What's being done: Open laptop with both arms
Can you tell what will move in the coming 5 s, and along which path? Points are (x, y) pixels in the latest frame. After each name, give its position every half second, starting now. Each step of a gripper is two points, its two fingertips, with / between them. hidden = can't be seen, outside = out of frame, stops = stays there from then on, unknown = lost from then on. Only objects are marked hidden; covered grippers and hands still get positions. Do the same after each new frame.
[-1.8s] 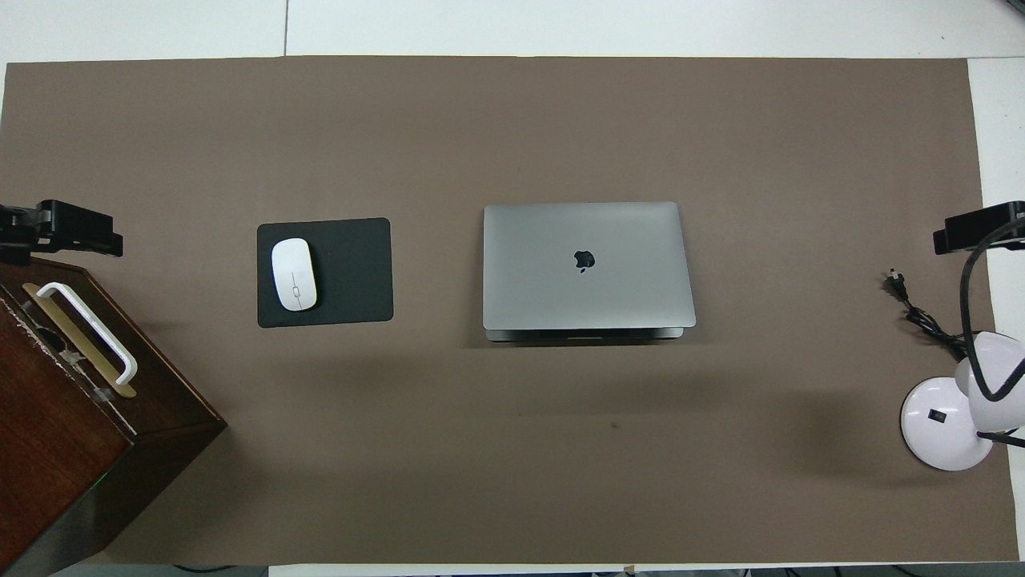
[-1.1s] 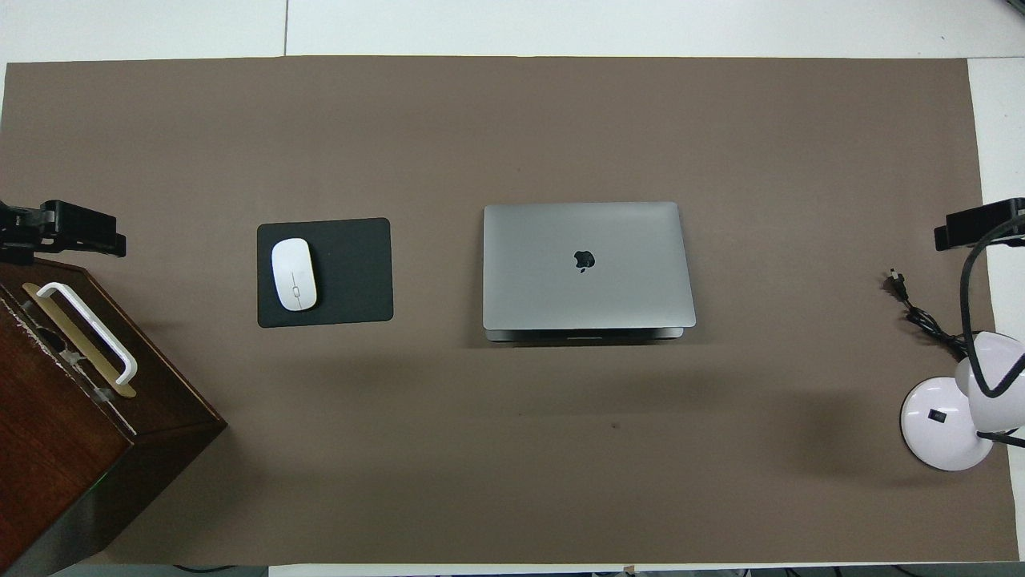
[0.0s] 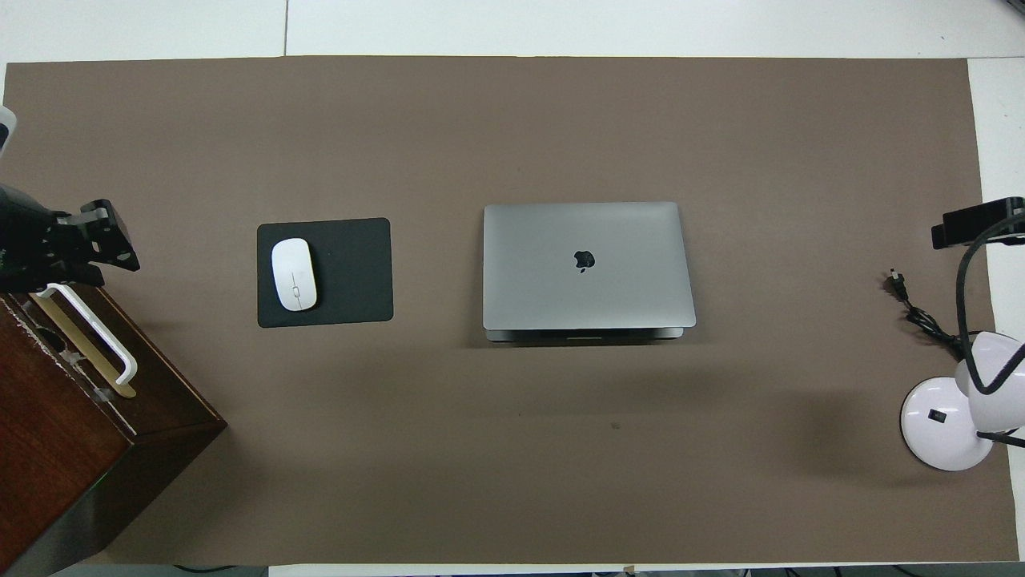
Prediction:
robot's left gripper: (132, 260)/(95, 276) (199, 297)/(198, 297) (251, 296)/(251, 297) (316, 284)/(316, 285) (371, 304)/(371, 305) (425, 314)/(425, 315) (443, 321)/(443, 321) (470, 325)/(471, 326) (486, 314)/(486, 315) (493, 315)/(493, 315) (496, 313)/(496, 313)
robot's right gripper: outside/(942, 237) outside/(934, 225) (997, 213)/(909, 214) (945, 197)/(867, 193) (847, 196)/(785, 182) (726, 205)/(681, 177) (637, 239)/(606, 200) (612, 273)/(594, 227) (604, 308)/(589, 261) (612, 322)/(597, 277) (612, 327)/(596, 283)

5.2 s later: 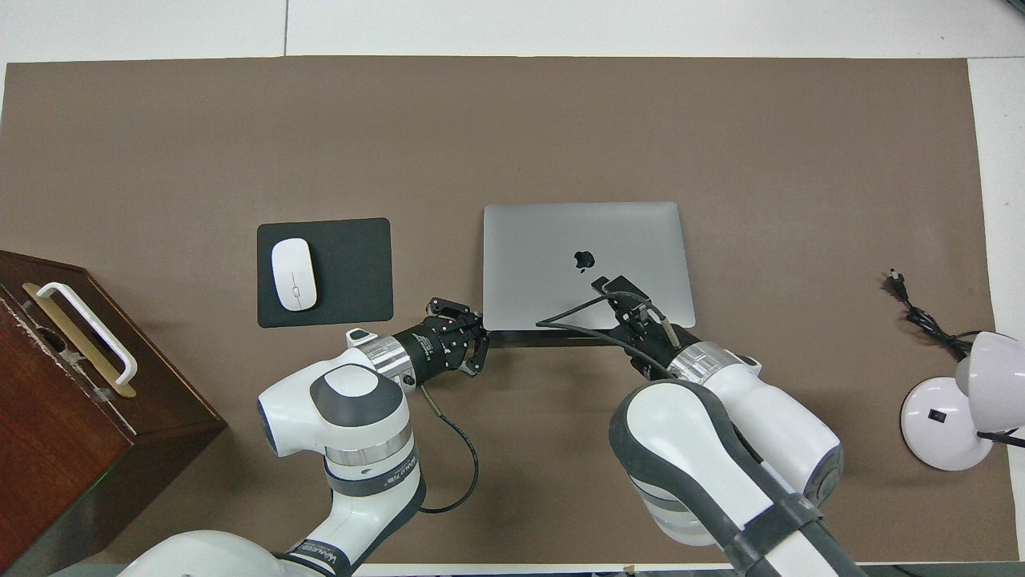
silver laptop: (588, 271) (588, 271) (588, 271) (588, 271) (588, 271) (588, 271) (588, 271) (587, 271) (587, 270) (586, 261) (586, 246)
robot's right gripper: (612, 326)/(596, 282) (606, 318)/(589, 273) (598, 314)/(582, 270) (590, 336)/(573, 292) (593, 341)/(575, 297) (601, 330)/(585, 285) (604, 319)/(587, 275) (605, 274)/(590, 228) (621, 224)/(607, 176) (636, 171)/(624, 120) (642, 160)/(630, 108)

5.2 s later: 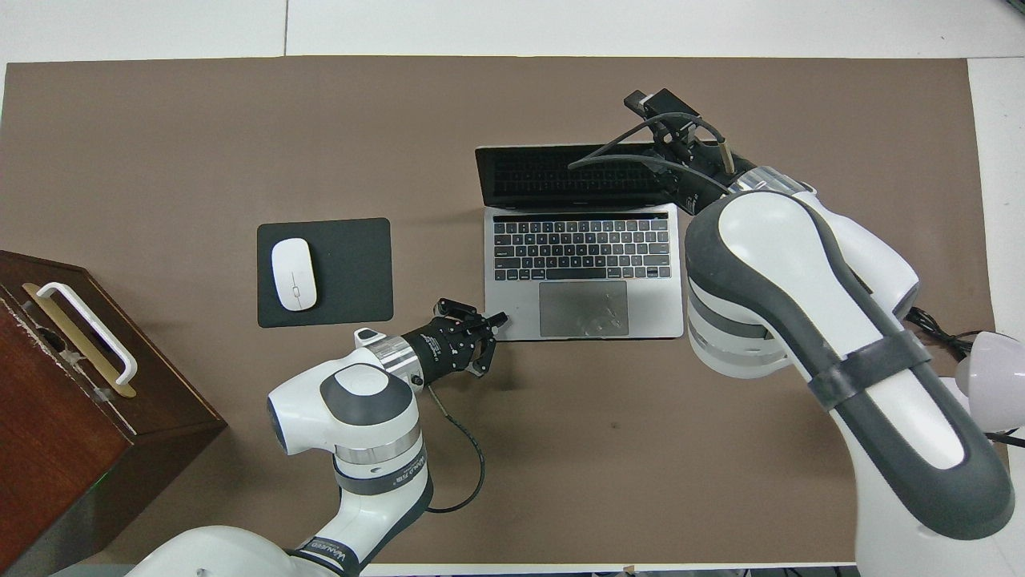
robot's left gripper: (503, 314)/(503, 315) (503, 314)/(503, 315) (503, 314)/(503, 315) (494, 302)/(494, 303) (478, 269)/(479, 269) (445, 242)/(445, 243) (363, 184)/(363, 185) (275, 129)/(275, 129) (235, 149)/(234, 149) (191, 205)/(190, 205) (137, 277)/(137, 278)
robot's right gripper: (641, 152)/(630, 100) (640, 137)/(628, 84) (624, 133)/(614, 78) (584, 127)/(577, 62) (617, 99)/(592, 43) (694, 97)/(650, 59) (794, 156)/(728, 146) (899, 230)/(816, 230) (943, 268)/(857, 263) (981, 264)/(893, 265) (988, 255)/(900, 262)

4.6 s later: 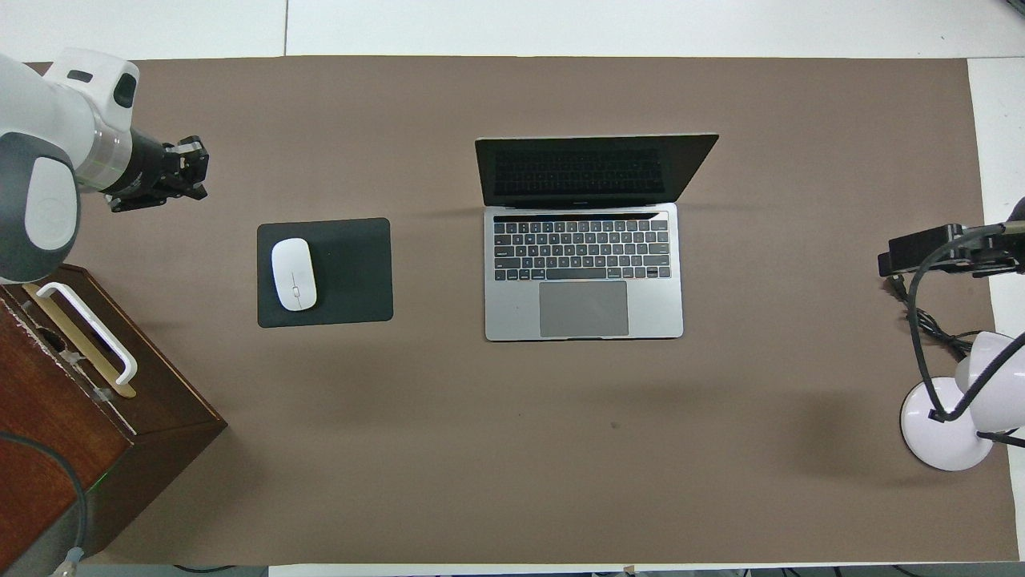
robot's left gripper: (179, 226)/(178, 227) (123, 291)/(120, 292) (121, 279)/(57, 305) (151, 270)/(70, 293) (160, 265)/(80, 282) (158, 244)/(74, 258) (176, 241)/(92, 253) (180, 240)/(96, 251) (173, 237)/(88, 249) stops
robot's right gripper: (987, 259)/(898, 263) (990, 255)/(901, 262) (1000, 252)/(911, 256) (1005, 239)/(916, 244) stops

